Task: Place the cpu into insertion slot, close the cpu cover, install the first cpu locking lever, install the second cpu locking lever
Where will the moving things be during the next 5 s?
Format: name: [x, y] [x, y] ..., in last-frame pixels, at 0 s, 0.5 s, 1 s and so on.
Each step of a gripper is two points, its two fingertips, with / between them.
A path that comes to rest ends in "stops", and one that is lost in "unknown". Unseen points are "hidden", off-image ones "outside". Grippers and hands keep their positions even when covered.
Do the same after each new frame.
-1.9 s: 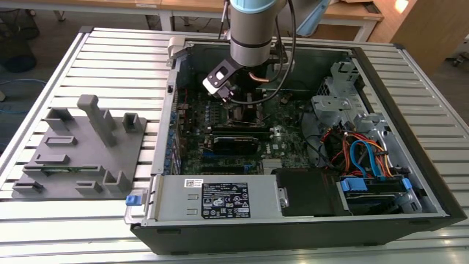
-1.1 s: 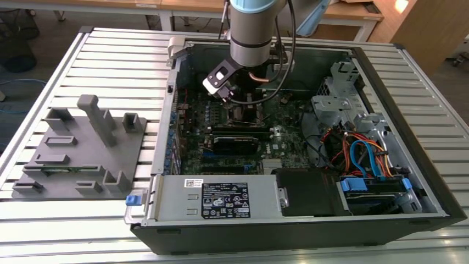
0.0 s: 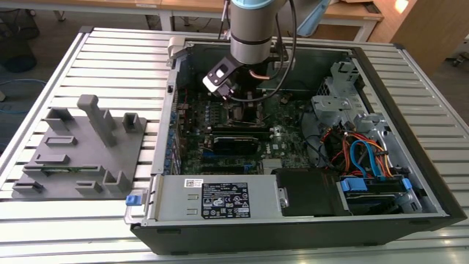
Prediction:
gripper: [247, 123]/[245, 107] [247, 119]/[246, 108] [247, 116]/[246, 110] [246, 115]/[246, 111] stops

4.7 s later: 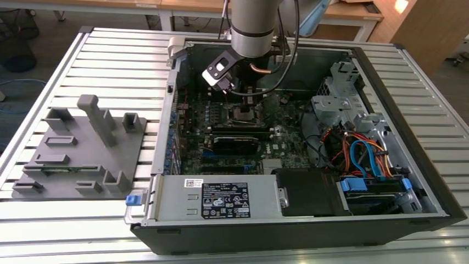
gripper: [246, 112]/[246, 112] [246, 111]/[246, 111] [246, 110]/[246, 110] [246, 110]/[246, 110] [246, 108]/[246, 107] [246, 105]/[246, 105] [246, 102]/[246, 102] stops

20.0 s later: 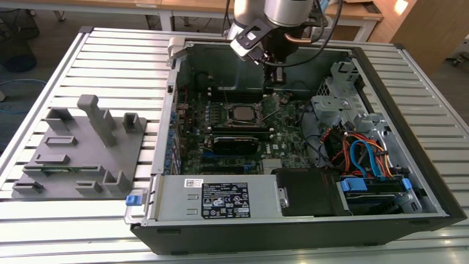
gripper: [267, 94]/[267, 94] [268, 94]/[268, 94] [269, 94]/[269, 94] [269, 94]/[269, 94] [269, 94]/[269, 94] [271, 94]/[271, 94] [273, 94]/[273, 94] [276, 95]/[276, 95] [280, 96]/[280, 96] [283, 97]/[283, 97] [285, 98]/[285, 98]

